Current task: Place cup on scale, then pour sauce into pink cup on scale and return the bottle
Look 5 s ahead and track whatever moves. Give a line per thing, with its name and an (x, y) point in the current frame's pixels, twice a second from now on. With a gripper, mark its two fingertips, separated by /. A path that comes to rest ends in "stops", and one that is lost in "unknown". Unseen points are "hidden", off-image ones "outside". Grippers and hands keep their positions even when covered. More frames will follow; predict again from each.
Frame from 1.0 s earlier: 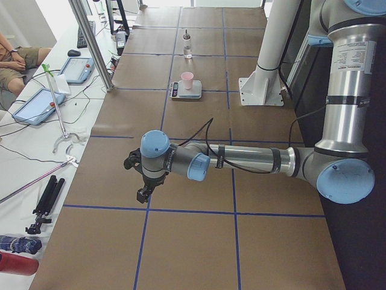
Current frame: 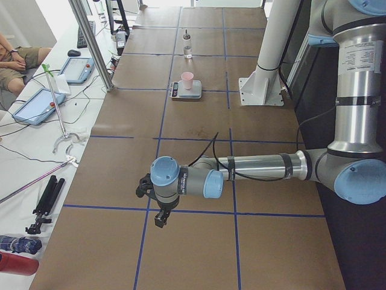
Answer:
robot's left gripper: (164, 222)/(175, 202) (167, 218)/(177, 198) (169, 216)/(178, 195) (169, 215)/(178, 194) (170, 213)/(176, 192) (170, 212)/(174, 190) (169, 212)/(174, 190) (168, 213)/(172, 191) (167, 213)/(172, 191) (166, 212)/(171, 190) (165, 211)/(170, 189)
robot's right gripper: outside (198, 2)/outside (196, 3)/outside (195, 4)/outside (195, 4)/outside (195, 4)/outside (195, 4)/outside (195, 4)/outside (191, 4)/outside stops

